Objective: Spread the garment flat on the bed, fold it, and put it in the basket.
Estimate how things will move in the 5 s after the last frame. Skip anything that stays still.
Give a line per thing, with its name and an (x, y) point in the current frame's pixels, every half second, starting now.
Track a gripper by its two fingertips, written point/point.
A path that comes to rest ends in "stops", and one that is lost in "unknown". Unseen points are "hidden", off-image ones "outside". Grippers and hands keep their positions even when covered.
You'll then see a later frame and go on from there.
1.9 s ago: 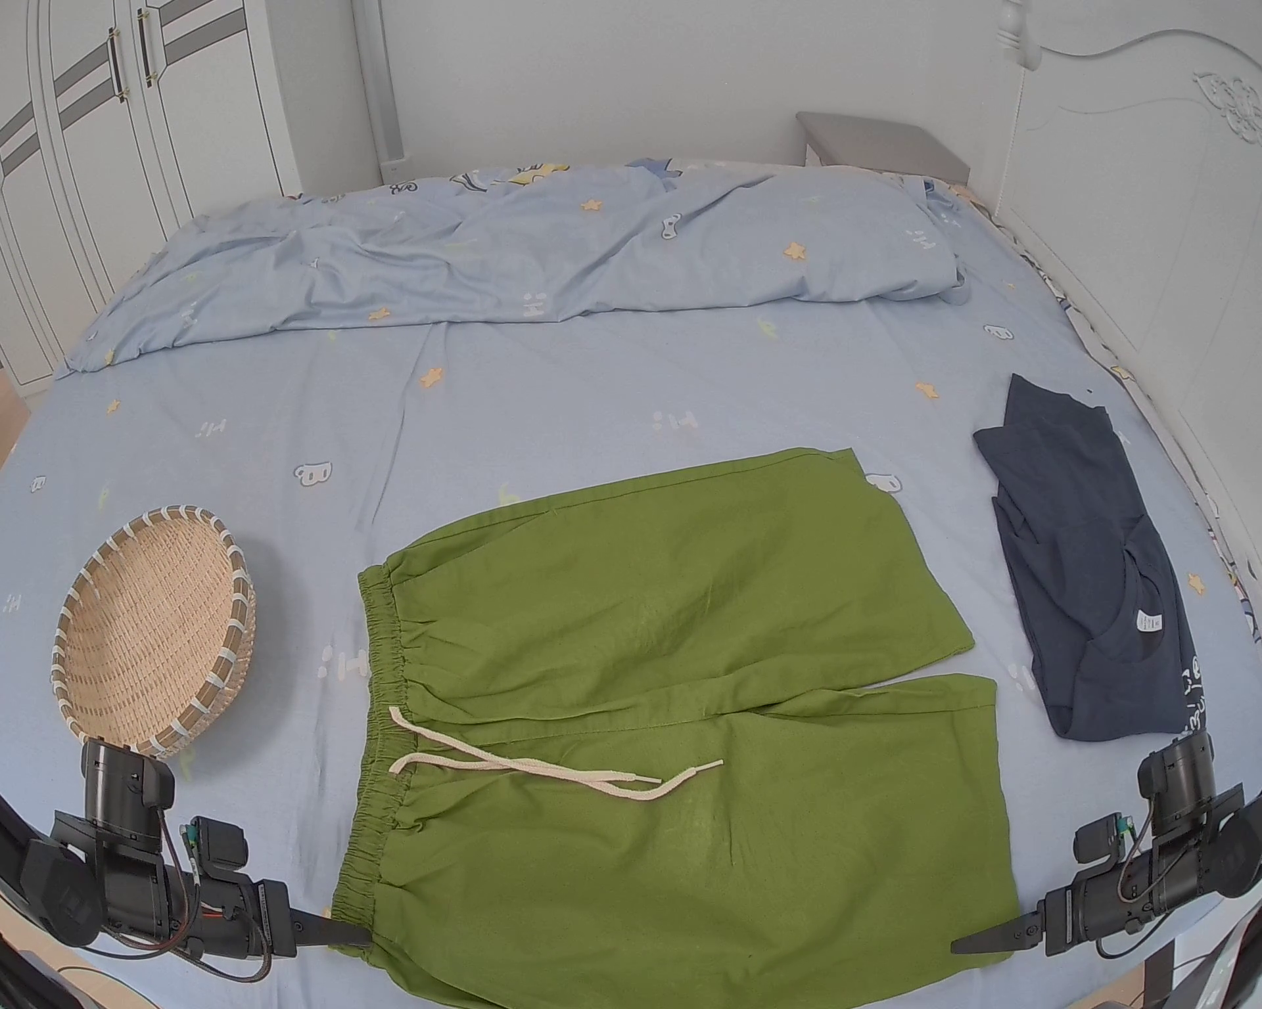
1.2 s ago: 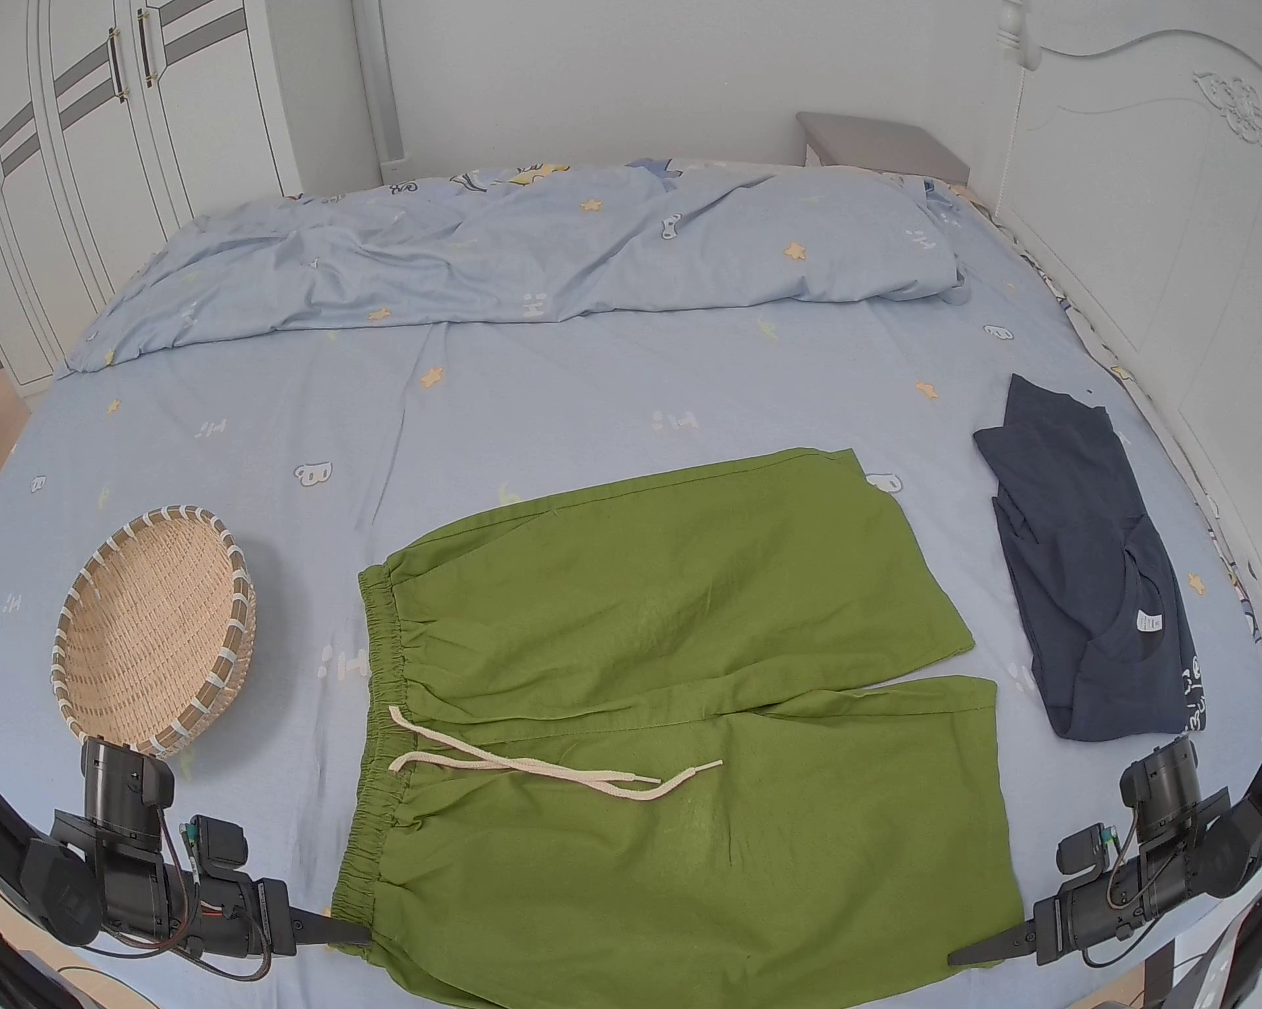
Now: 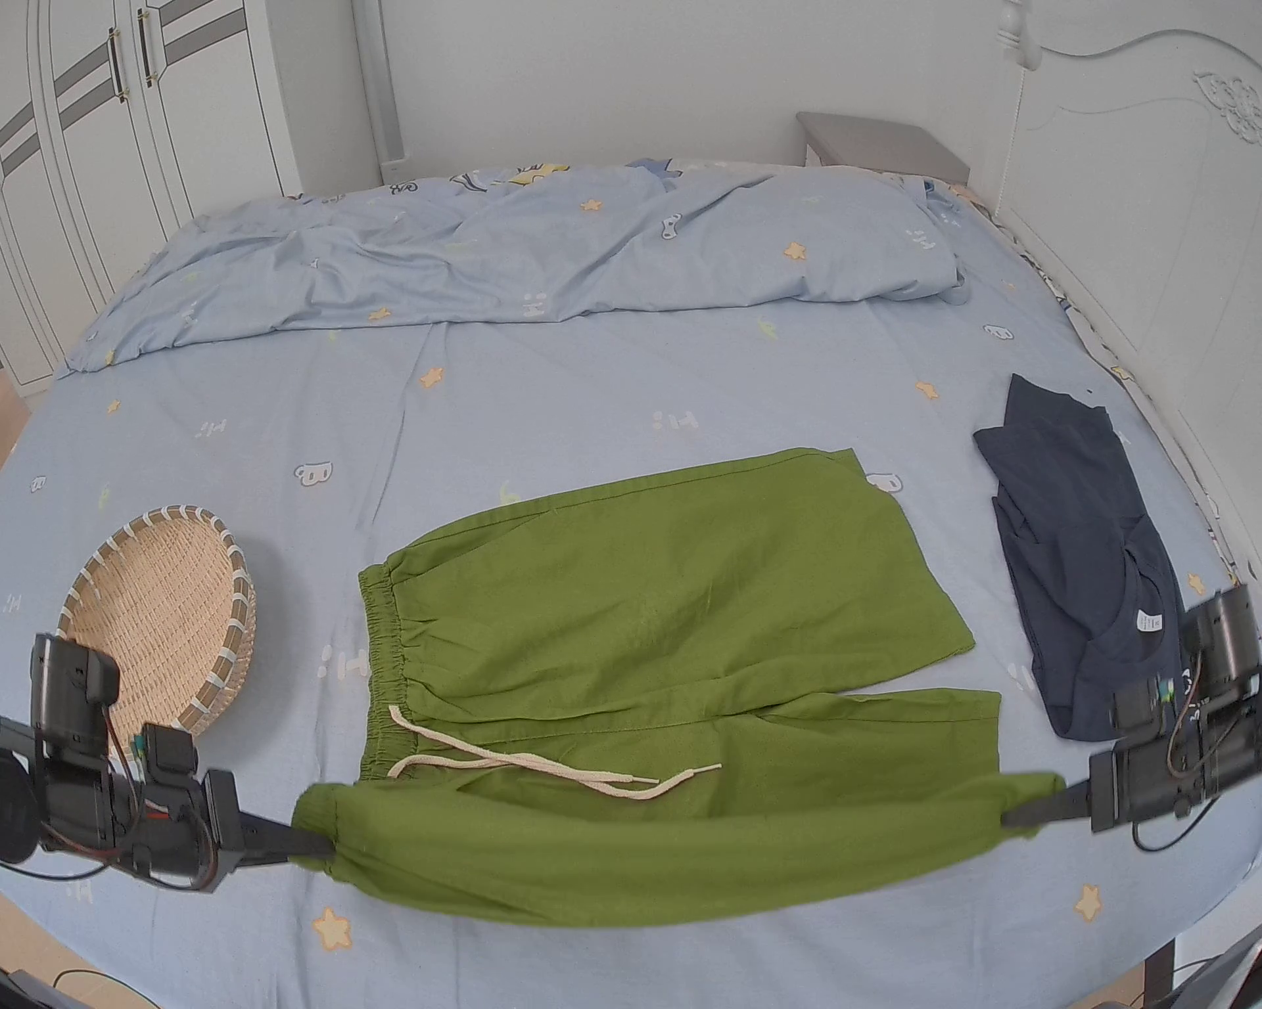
green shorts: (674, 709) (680, 627) (678, 608) (670, 598) (670, 602) (670, 605) (668, 602) (659, 589) stops
robot's left gripper: (318, 842)/(322, 837) (312, 658)/(316, 652) (319, 604)/(324, 597) (326, 587)/(330, 580) (341, 587)/(345, 580) (338, 603)/(382, 539) (376, 578)/(421, 508) (395, 518)/(430, 442) (381, 560)/(416, 483) (344, 610)/(375, 554) (360, 658)/(394, 610)
robot's right gripper: (1000, 818)/(1004, 817) (1003, 573)/(1006, 574) (945, 446)/(949, 449) (910, 448)/(914, 450) (902, 465)/(906, 467) (858, 467)/(907, 487) (882, 506)/(930, 527) (917, 483)/(960, 508) (922, 480)/(965, 507) (944, 518)/(984, 543) (952, 521)/(989, 545)

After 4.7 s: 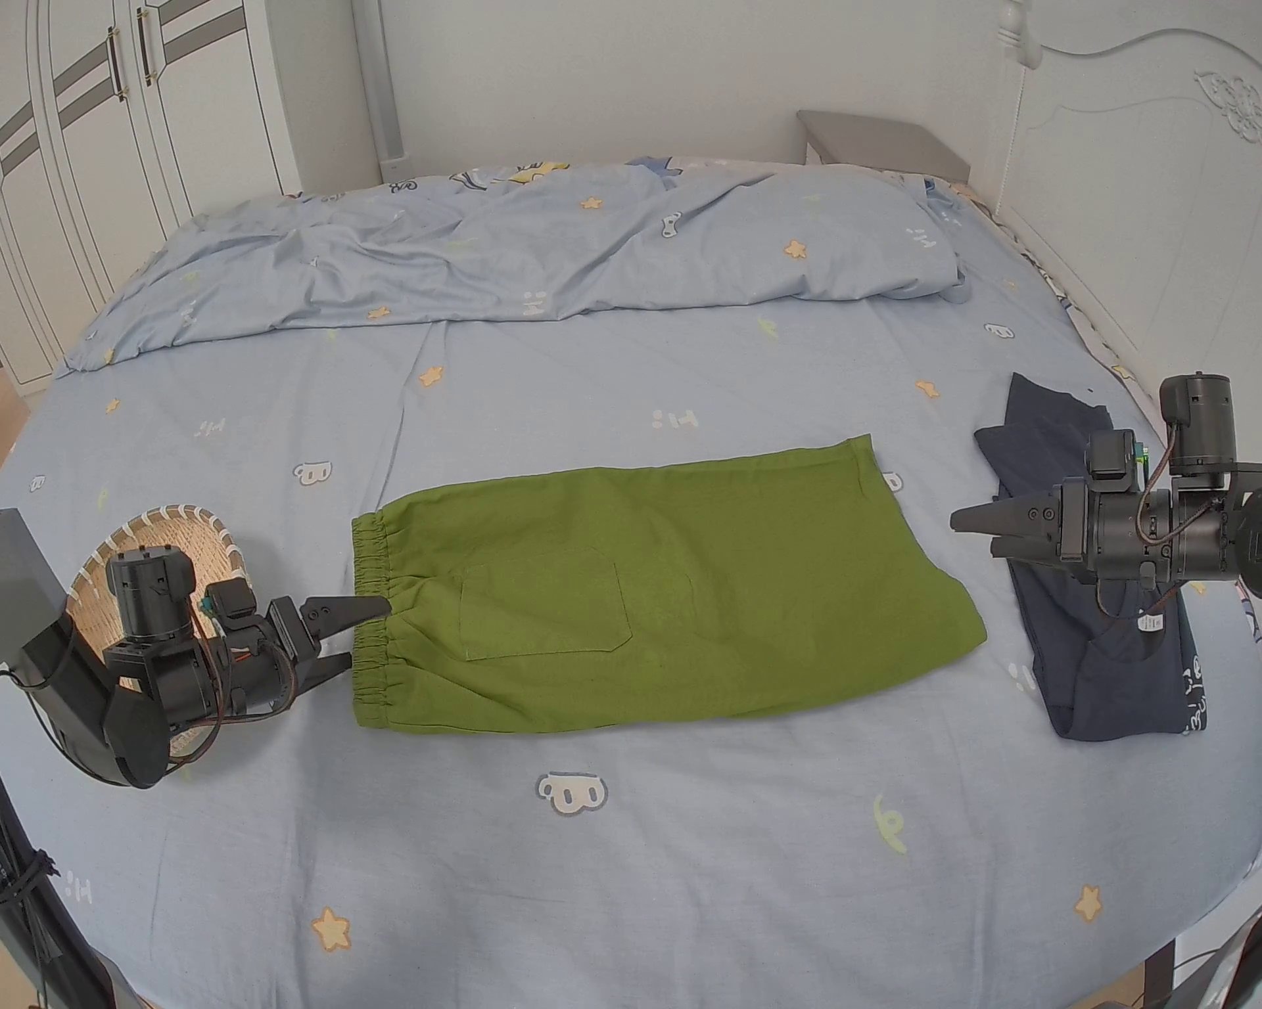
green shorts: (659, 589) (659, 589) (659, 589) (653, 589) (648, 589) (647, 590) (647, 593) (650, 601) (655, 664) (648, 796) (640, 845)
robot's left gripper: (346, 650)/(379, 600) (370, 654)/(405, 606) (393, 644)/(422, 601) (400, 625)/(404, 616) (384, 617)/(387, 608) (386, 617)/(389, 607) (386, 617)/(390, 608) (388, 635)/(392, 625) (359, 701)/(365, 691) (323, 819)/(329, 814) (318, 868)/(324, 865)
robot's right gripper: (949, 522)/(987, 546) (951, 521)/(989, 545) (952, 521)/(990, 545) (957, 525)/(997, 555) (922, 585)/(964, 614) (882, 612)/(922, 642) (889, 612)/(909, 639) (911, 623)/(914, 627) (952, 662)/(954, 665) (971, 849)/(973, 849) (959, 897)/(961, 896)

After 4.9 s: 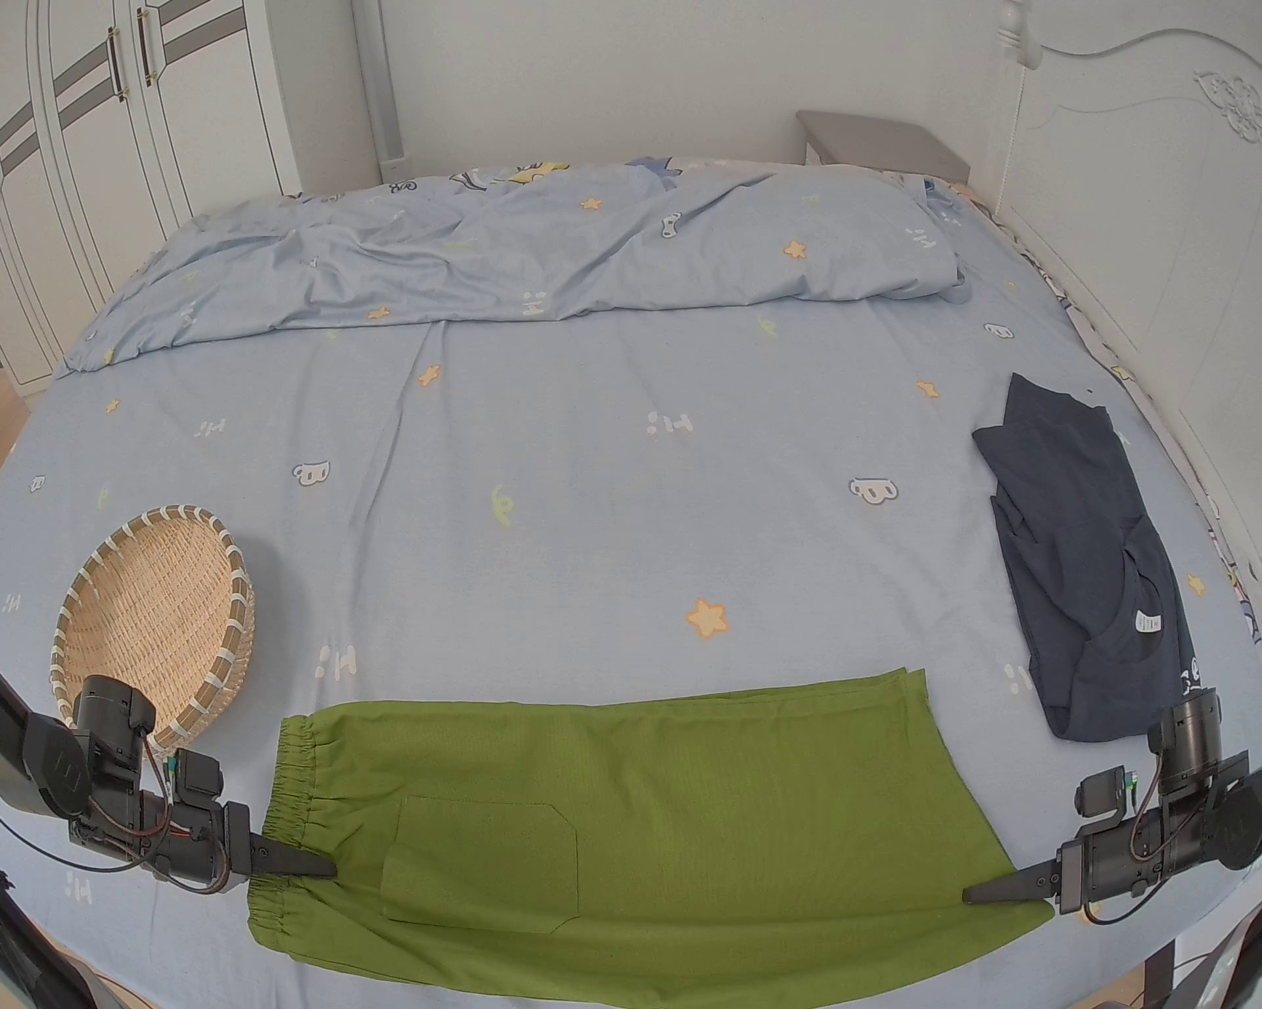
green shorts: (643, 843) (629, 851) (605, 851) (564, 839) (539, 829) (586, 815) (660, 817) (706, 828) (706, 851) stops
robot's left gripper: (318, 865)/(325, 862) (313, 870)/(319, 868) (281, 845)/(289, 843) (230, 755)/(240, 755) (247, 741)/(259, 743) (355, 701)/(373, 709) (548, 728)/(574, 737) (696, 764)/(724, 768) (737, 792)/(884, 812) (734, 752)/(889, 747) (520, 762)/(601, 743)
robot's right gripper: (962, 892)/(965, 890) (948, 902)/(976, 882) (993, 759)/(1030, 742) (1023, 625)/(1061, 625) (1020, 626)/(1057, 623) (1015, 633)/(1052, 628) (1000, 647)/(1046, 637) (999, 649)/(1044, 638) (1000, 649)/(1045, 637) (994, 659)/(1036, 646) (891, 837)/(930, 787)

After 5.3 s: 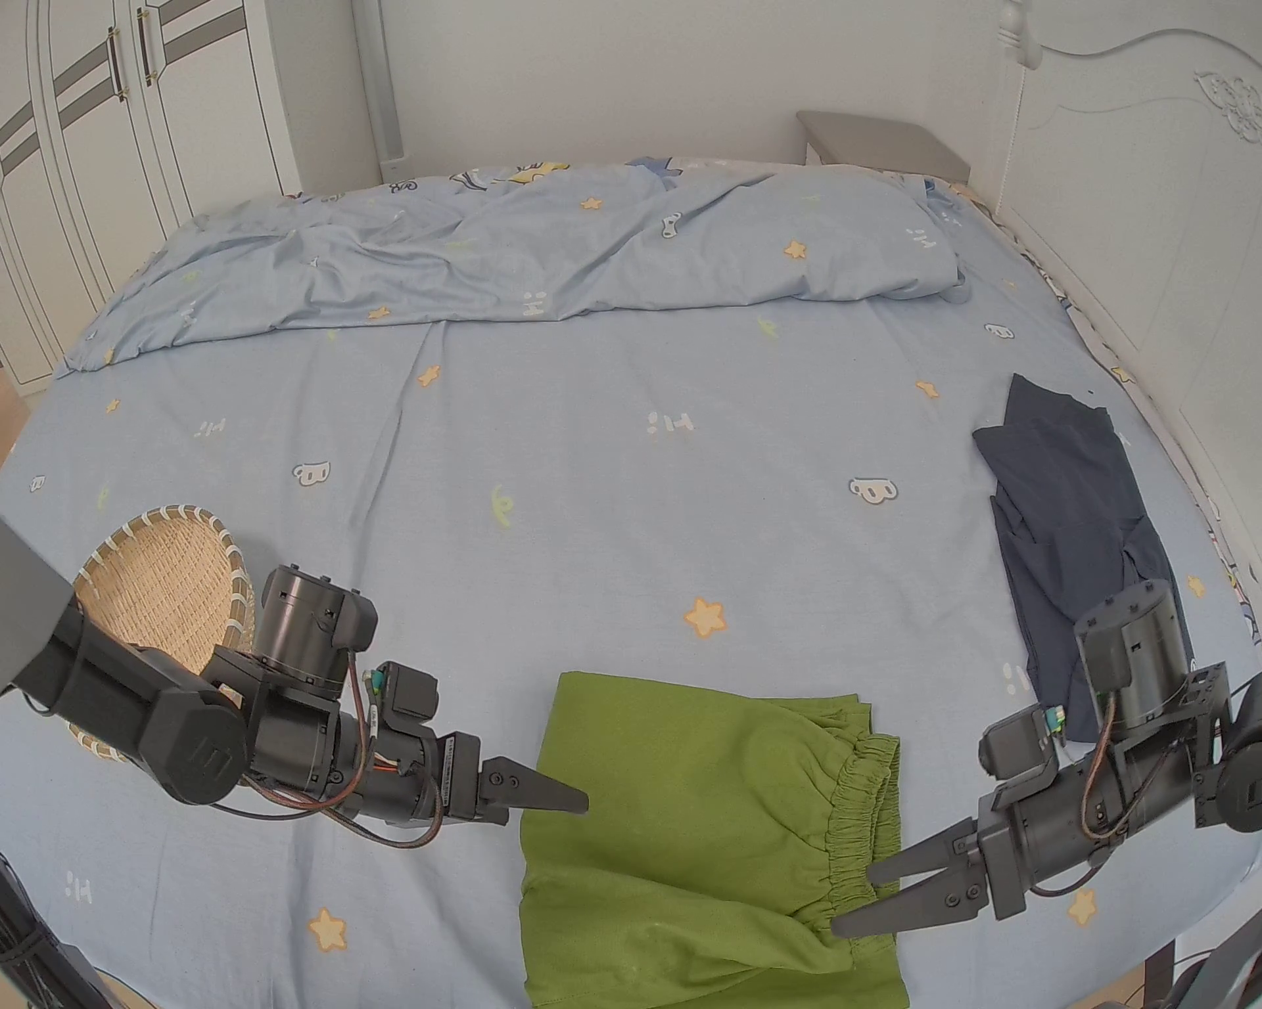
green shorts: (712, 853) (713, 853) (714, 853) (701, 849) (638, 828) (576, 806) (473, 717) (437, 687) (443, 693) (407, 659) (342, 598)
robot's left gripper: (503, 806)/(577, 795) (525, 817)/(598, 808) (550, 833)/(625, 828) (600, 848)/(683, 843) (641, 845)/(652, 844) (520, 777)/(531, 776) (414, 627)/(423, 625) (411, 633)/(420, 630) (423, 648)/(433, 646) (435, 590)/(445, 588) (319, 410)/(328, 404)
robot's right gripper: (829, 925)/(862, 872) (788, 988)/(832, 939) (814, 988)/(862, 949) (831, 961)/(877, 928) (850, 903)/(892, 873) (953, 662)/(982, 673) (984, 601)/(1007, 624) (987, 597)/(1010, 621) (991, 591)/(1014, 617) (997, 585)/(1020, 611) (999, 582)/(1022, 608)

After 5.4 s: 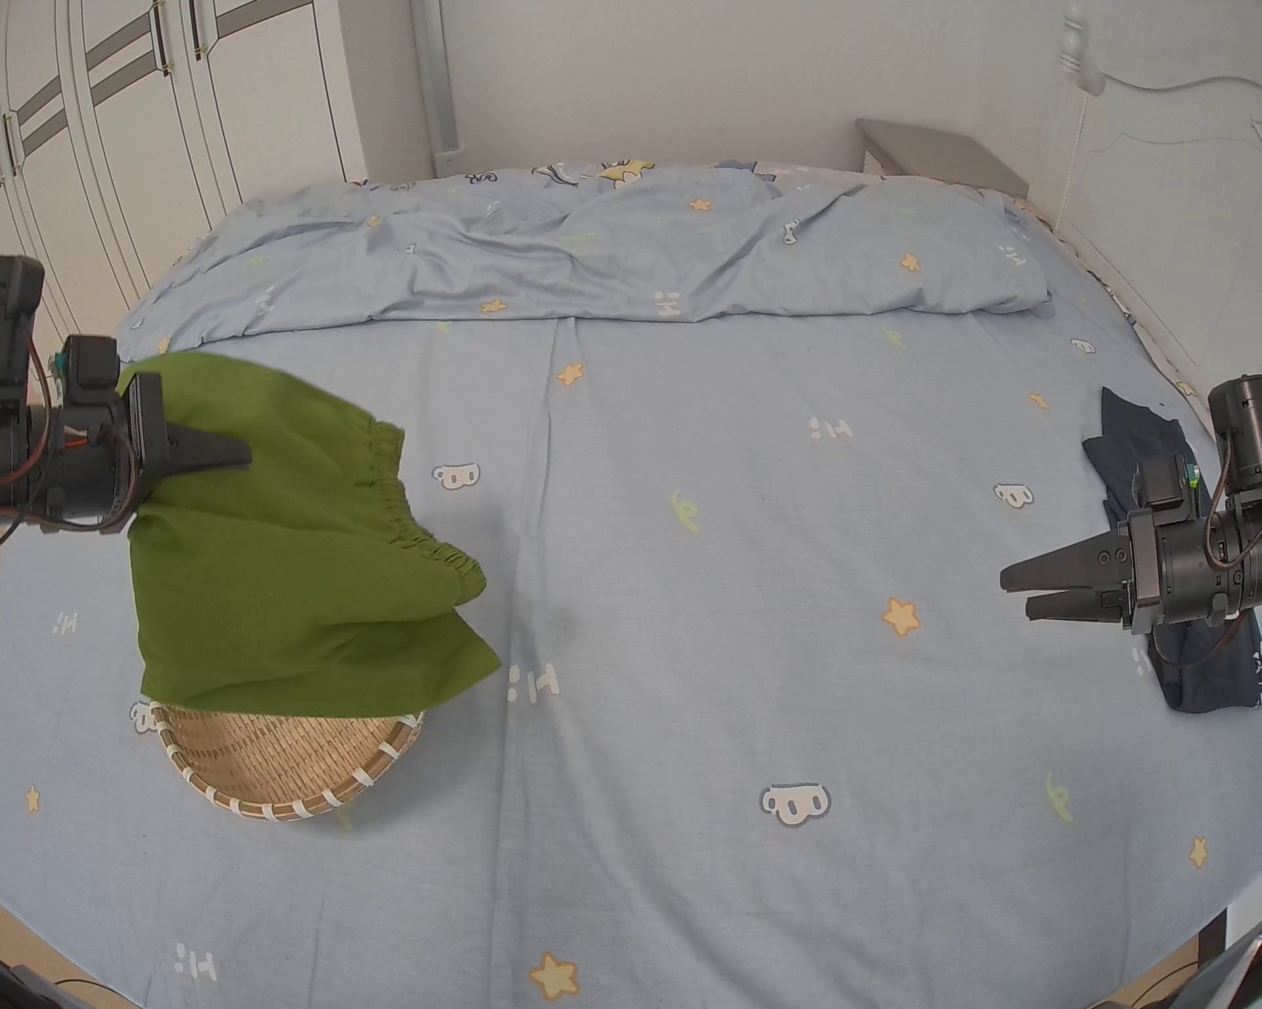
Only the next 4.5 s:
green shorts: (290, 550) (304, 620) (312, 662) stops
robot's left gripper: (233, 452)/(240, 445) (234, 599)/(241, 593) (249, 641)/(260, 632) (182, 601)/(244, 548) (69, 570)/(140, 531) outside/(39, 792) (39, 844)/(112, 867) (62, 845)/(157, 906) (63, 846)/(158, 907) unknown
robot's right gripper: (1000, 581)/(1023, 607) (998, 587)/(1021, 612) (1001, 587)/(1023, 611) (1011, 592)/(1031, 606) (1158, 703)/(1147, 631) (1192, 909)/(1193, 784) (1168, 959)/(1201, 847) (1199, 835)/(1255, 802) (1178, 857)/(1247, 808) unknown

